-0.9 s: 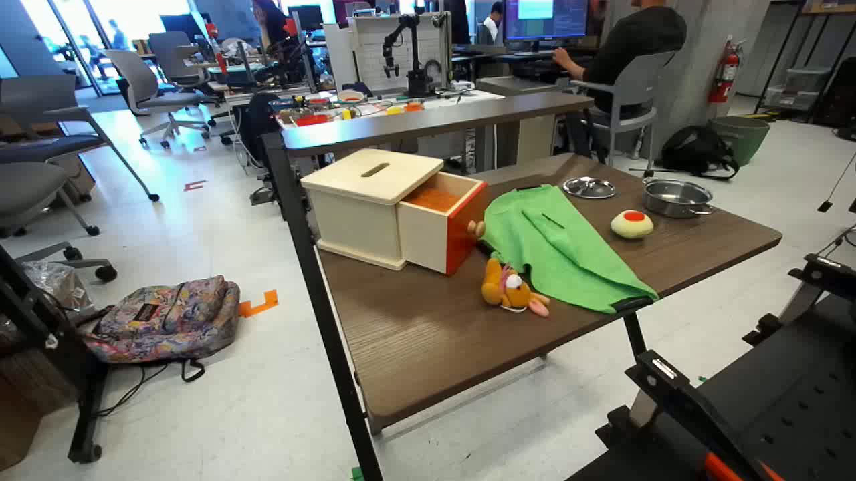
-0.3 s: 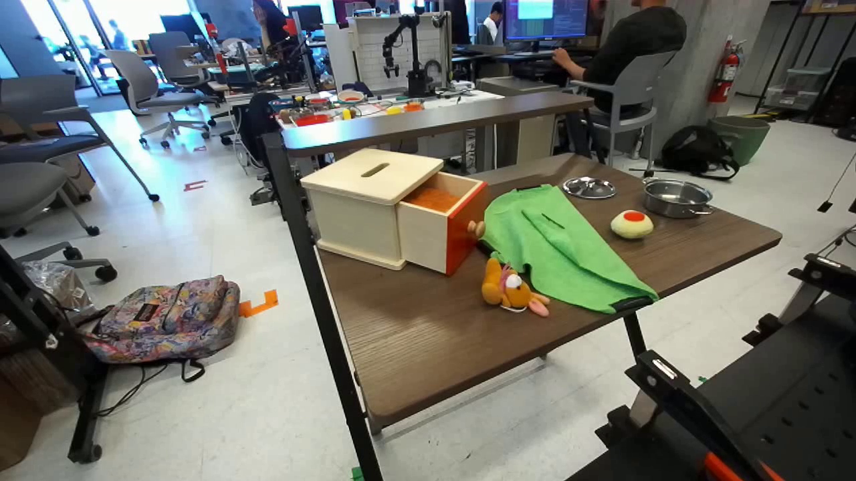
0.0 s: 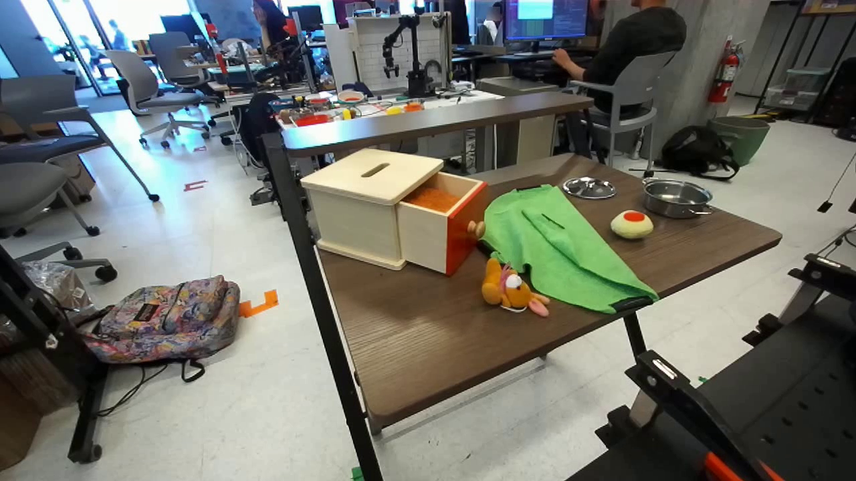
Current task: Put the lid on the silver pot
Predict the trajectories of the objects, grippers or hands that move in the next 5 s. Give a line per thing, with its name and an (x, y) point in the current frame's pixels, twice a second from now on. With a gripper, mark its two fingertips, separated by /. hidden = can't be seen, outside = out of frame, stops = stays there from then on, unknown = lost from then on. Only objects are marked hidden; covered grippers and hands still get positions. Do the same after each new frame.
silver pot lid: (588, 187) (588, 187) (588, 187) (588, 187) (588, 187) (588, 187) (588, 187) (587, 187) (584, 186) (589, 179) (604, 166)
gripper: outside outside (656, 23)/(584, 2) (640, 63)/(573, 47) (614, 87)/(556, 74) (612, 144)/(562, 136) (613, 177)/(567, 173) (606, 179)/(563, 176) (590, 186)/(573, 185) (583, 181)/(573, 180) (598, 159)/(587, 158)

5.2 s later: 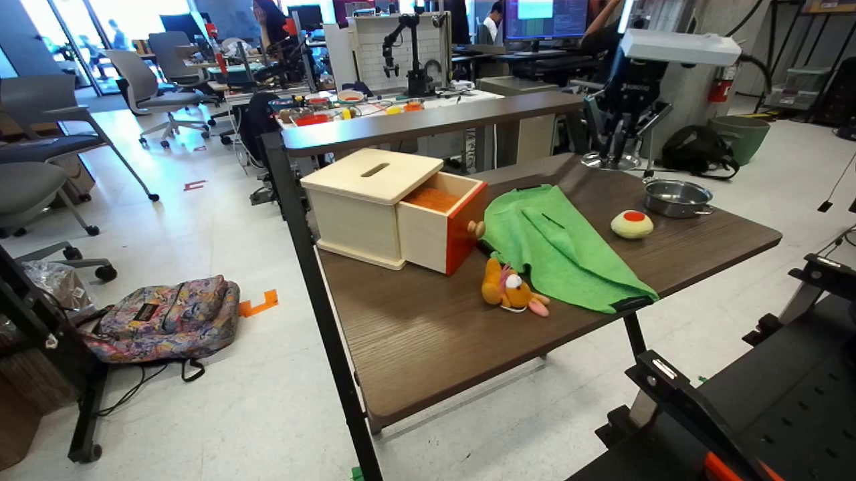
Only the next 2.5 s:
silver pot lid: (610, 160) (658, 172) (675, 179) (676, 184) stops
gripper: (616, 159)/(605, 158) (670, 172)/(658, 171) (685, 177)/(672, 176) (685, 179)/(673, 178) (685, 186)/(672, 185) (676, 186)/(662, 185)

